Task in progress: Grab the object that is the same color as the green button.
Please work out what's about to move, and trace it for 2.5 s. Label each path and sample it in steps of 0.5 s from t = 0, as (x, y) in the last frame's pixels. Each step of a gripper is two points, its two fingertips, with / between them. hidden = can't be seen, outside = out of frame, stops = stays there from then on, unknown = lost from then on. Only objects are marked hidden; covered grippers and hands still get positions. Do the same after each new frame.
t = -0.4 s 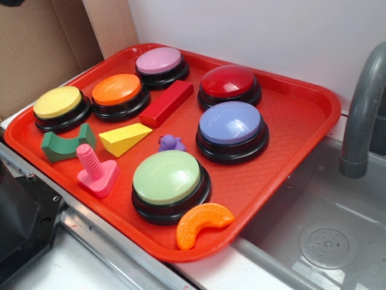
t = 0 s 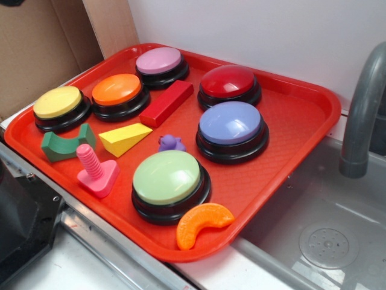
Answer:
robot's right gripper: outside/(19, 4) (18, 18)/(41, 43) (43, 54)/(54, 81) (69, 92)/(77, 118) (83, 116)/(90, 140) (88, 127)/(94, 151)

